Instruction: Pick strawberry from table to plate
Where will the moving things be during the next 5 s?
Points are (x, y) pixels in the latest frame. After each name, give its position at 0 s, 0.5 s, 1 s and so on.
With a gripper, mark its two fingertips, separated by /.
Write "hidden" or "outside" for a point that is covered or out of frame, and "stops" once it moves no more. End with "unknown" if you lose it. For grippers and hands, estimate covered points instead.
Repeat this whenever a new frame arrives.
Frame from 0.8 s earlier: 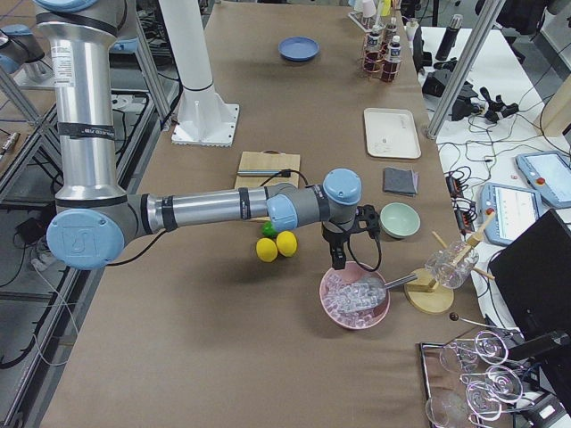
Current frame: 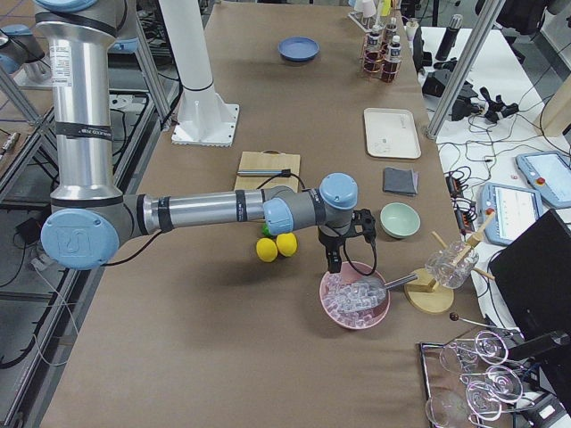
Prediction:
blue plate: (299, 49) (299, 49) (299, 49) (299, 49) (299, 50) (300, 50) (301, 58) (304, 77) (306, 97) (298, 115) (291, 127)
right gripper: (335, 273)/(335, 269) (333, 273)/(333, 269) (329, 275)/(328, 271) (326, 276)/(324, 273) (326, 276)/(324, 273) (326, 276)/(324, 273) (326, 266)/(325, 263) (329, 238)/(328, 234) (331, 210)/(331, 206) (324, 205)/(324, 201) (318, 201)/(319, 197)
left gripper: outside outside outside (305, 25)/(305, 22) (304, 32)/(304, 29) (304, 40)/(304, 37) (303, 51)/(303, 48) (303, 68)/(303, 65) (303, 85)/(303, 82) (294, 103)/(294, 100) (288, 114)/(287, 111)

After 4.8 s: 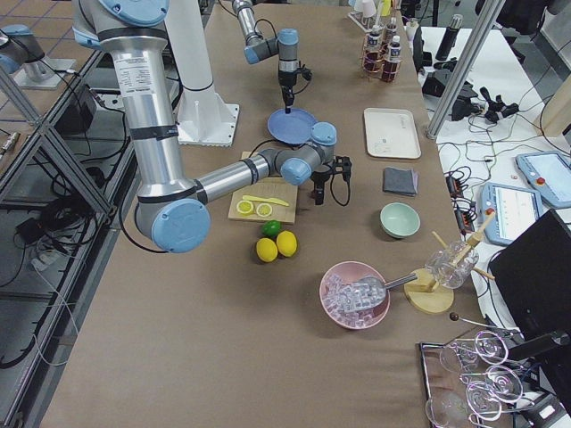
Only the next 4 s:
red strawberry: (314, 193) (315, 189) (316, 183) (305, 166) (294, 150) (285, 136) stops
right gripper: (319, 205)/(319, 201) (318, 195)/(319, 191) (316, 185)/(319, 181) (304, 168)/(307, 165) (292, 151)/(296, 149) (285, 140)/(289, 137) (298, 153)/(300, 151) (307, 217)/(307, 214) (317, 281)/(314, 278)
left gripper: (288, 113)/(287, 111) (287, 114)/(286, 111) (287, 115)/(286, 112) (298, 99)/(295, 96) (310, 84)/(304, 80) (319, 70)/(312, 65) (320, 63)/(316, 58) outside outside

